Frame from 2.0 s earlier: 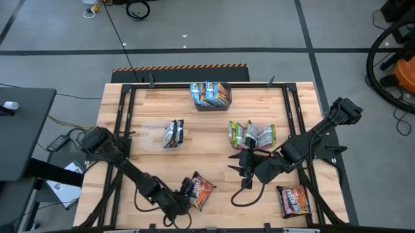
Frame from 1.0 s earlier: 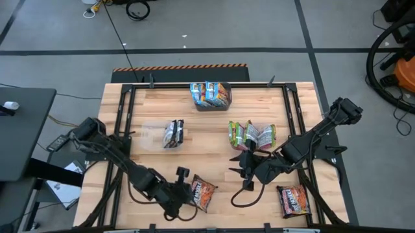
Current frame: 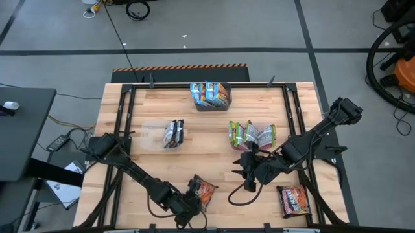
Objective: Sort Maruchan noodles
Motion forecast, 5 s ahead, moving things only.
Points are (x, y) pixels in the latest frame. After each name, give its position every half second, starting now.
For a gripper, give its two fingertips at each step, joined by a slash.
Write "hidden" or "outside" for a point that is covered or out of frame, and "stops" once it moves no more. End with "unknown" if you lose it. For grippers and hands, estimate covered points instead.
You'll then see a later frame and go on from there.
orange and black noodle packet: (202, 192) (190, 187) (167, 156) (150, 128) (161, 134) (152, 134) (146, 134) (149, 135) (154, 136) stops
robot's left gripper: (199, 203)/(198, 206) (192, 191)/(192, 191) (158, 142)/(158, 142) (148, 119)/(148, 119) (163, 127)/(163, 127) (154, 129)/(155, 129) (138, 128)/(140, 128) (135, 128)/(140, 131) (131, 123)/(136, 125) (164, 120)/(165, 124) (166, 131)/(170, 137)
robot's right gripper: (233, 171)/(234, 164) (236, 168)/(236, 160) (236, 148)/(238, 140) (234, 146)/(235, 137) (239, 151)/(238, 143) (238, 149)/(238, 141) (227, 141)/(228, 133) (227, 136)/(228, 128) (254, 150)/(254, 142) (291, 191)/(289, 183) (293, 191)/(293, 182)

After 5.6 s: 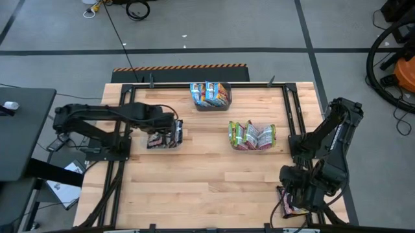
orange and black noodle packet: (294, 201) (294, 201) (294, 201) (294, 201) (294, 201) (295, 201) (246, 194) (220, 183) (204, 186) (201, 187) (199, 183)
robot's left gripper: (154, 128)/(162, 130) (160, 135)/(166, 136) (160, 134)/(161, 135) (161, 130)/(162, 130) (165, 133)/(167, 133) (156, 127)/(162, 129) (165, 119)/(168, 123) (176, 163)/(177, 170) (190, 192)/(188, 201) (198, 193)/(196, 202) (198, 190)/(198, 193)
robot's right gripper: (284, 187)/(286, 179) (283, 186)/(285, 179) (284, 186)/(285, 179) (287, 183)/(287, 175) (289, 198)/(285, 187) (298, 198)/(294, 187) (241, 189)/(237, 179) (247, 185)/(243, 175) (223, 187)/(221, 176) (230, 189)/(229, 178) (242, 187)/(241, 176)

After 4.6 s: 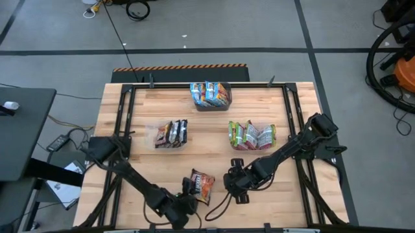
orange and black noodle packet: (201, 187) (198, 183) (174, 156) (150, 130) (154, 133) stops
robot's left gripper: (200, 191)/(198, 201) (197, 189)/(197, 190) (166, 148)/(166, 148) (152, 127)/(152, 127) (155, 127)/(156, 127) (140, 123)/(146, 124) (153, 113)/(154, 114) (141, 105)/(141, 105) (143, 116)/(143, 117) (154, 135)/(153, 136) (159, 148)/(159, 149)
robot's right gripper: (231, 189)/(230, 179) (247, 183)/(246, 172) (252, 159)/(254, 147) (252, 155)/(253, 143) (255, 156)/(256, 145) (245, 154)/(243, 143) (237, 127)/(237, 126) (244, 105)/(244, 104) (247, 117)/(248, 115) (258, 120)/(258, 119) (252, 129)/(252, 128)

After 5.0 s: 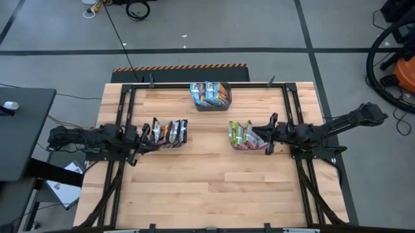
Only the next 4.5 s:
robot's left gripper: (159, 148)/(159, 149) (161, 147)/(160, 148) (160, 146)/(160, 148) (160, 146)/(160, 147) (160, 146)/(160, 147) (160, 144)/(160, 145) (161, 140)/(161, 141) stops
robot's right gripper: (252, 129)/(252, 128) (247, 131)/(248, 130) (245, 140)/(245, 138) (248, 138)/(248, 136) (256, 143)/(256, 142) (257, 132)/(257, 130) stops

